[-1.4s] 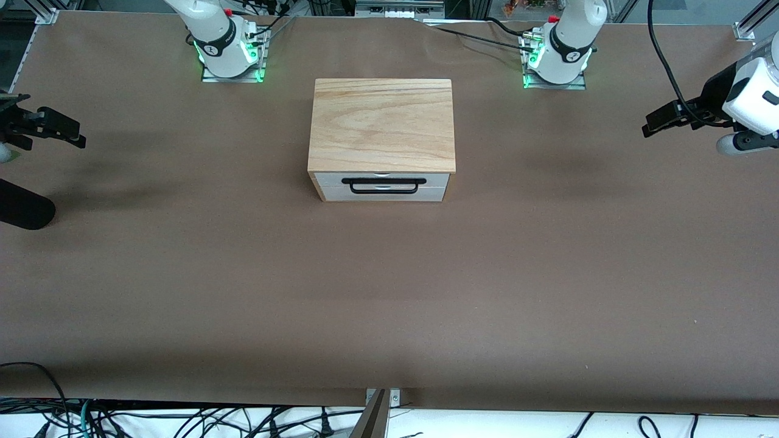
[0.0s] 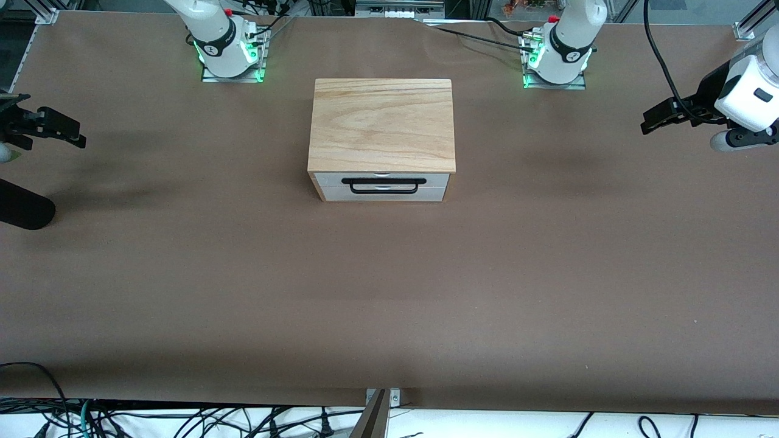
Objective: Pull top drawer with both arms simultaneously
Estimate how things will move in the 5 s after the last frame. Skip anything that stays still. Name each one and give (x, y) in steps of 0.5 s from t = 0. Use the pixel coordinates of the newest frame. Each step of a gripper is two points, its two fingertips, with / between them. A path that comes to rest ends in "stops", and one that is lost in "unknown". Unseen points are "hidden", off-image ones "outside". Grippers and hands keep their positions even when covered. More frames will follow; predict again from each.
robot's left gripper: (644, 129)/(689, 122) (644, 129)/(689, 122) (646, 129)/(691, 122) (640, 139)/(683, 131) (619, 165)/(658, 158) (582, 181)/(613, 175) (533, 191)/(552, 194) (485, 195)/(494, 205) (458, 184)/(458, 203) (435, 187)/(434, 206) (416, 189)/(415, 205)
robot's right gripper: (33, 146)/(82, 144) (33, 145)/(82, 143) (33, 145)/(82, 143) (45, 150)/(92, 148) (115, 173)/(149, 166) (190, 185)/(207, 178) (243, 206)/(244, 199) (293, 204)/(293, 197) (326, 201)/(326, 191) (340, 199)/(340, 189) (357, 192)/(357, 182)

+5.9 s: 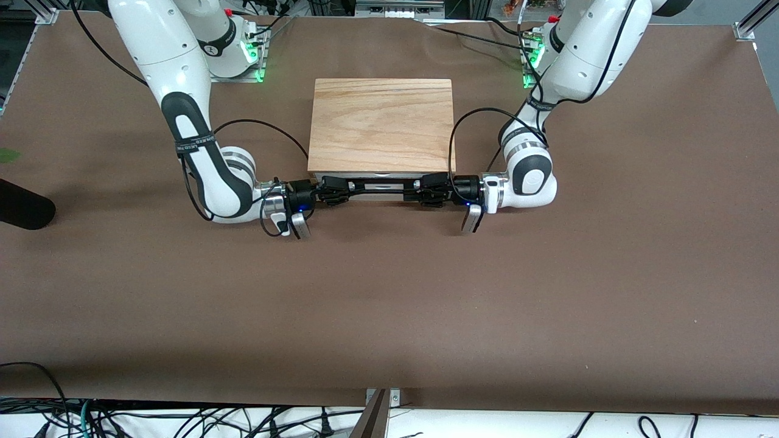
white-fronted wooden top drawer with black handle: (382, 139) (382, 139) (382, 139) (382, 140) (382, 145) (382, 155) (382, 166) (381, 177) (381, 182) (379, 186) (380, 189)
robot's left gripper: (404, 186)/(403, 197) (403, 188)/(402, 194) (403, 188)/(402, 191) (403, 188)/(403, 192) (403, 194)/(403, 197) (404, 205)/(403, 209) (403, 220)/(403, 223) (403, 231)/(403, 234) (404, 235)/(403, 238) (420, 245)/(420, 252) (430, 245)/(429, 256)
robot's right gripper: (366, 188)/(366, 185) (366, 188)/(366, 185) (366, 188)/(366, 185) (367, 189)/(367, 186) (367, 194)/(367, 191) (367, 206)/(366, 203) (365, 219)/(365, 217) (365, 230)/(365, 227) (366, 234)/(365, 232) (361, 238)/(360, 236) (352, 248)/(351, 243)

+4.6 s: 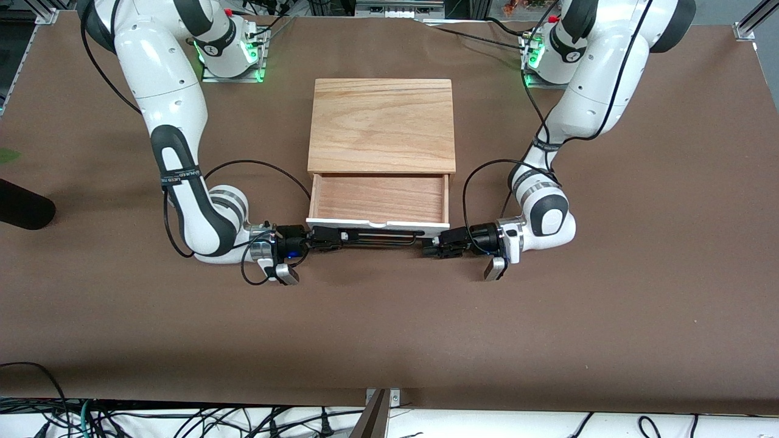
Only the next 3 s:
robot's left gripper: (422, 245)/(422, 252) (433, 246)/(433, 258) (450, 244)/(451, 257) (494, 207)/(501, 223) (562, 167)/(587, 183) (620, 132)/(658, 144) (674, 115)/(725, 118)
robot's right gripper: (361, 238)/(360, 236) (351, 250)/(348, 244) (335, 257)/(332, 246) (272, 257)/(286, 242) (151, 228)/(181, 209) (87, 168)/(134, 161) (61, 147)/(107, 147)

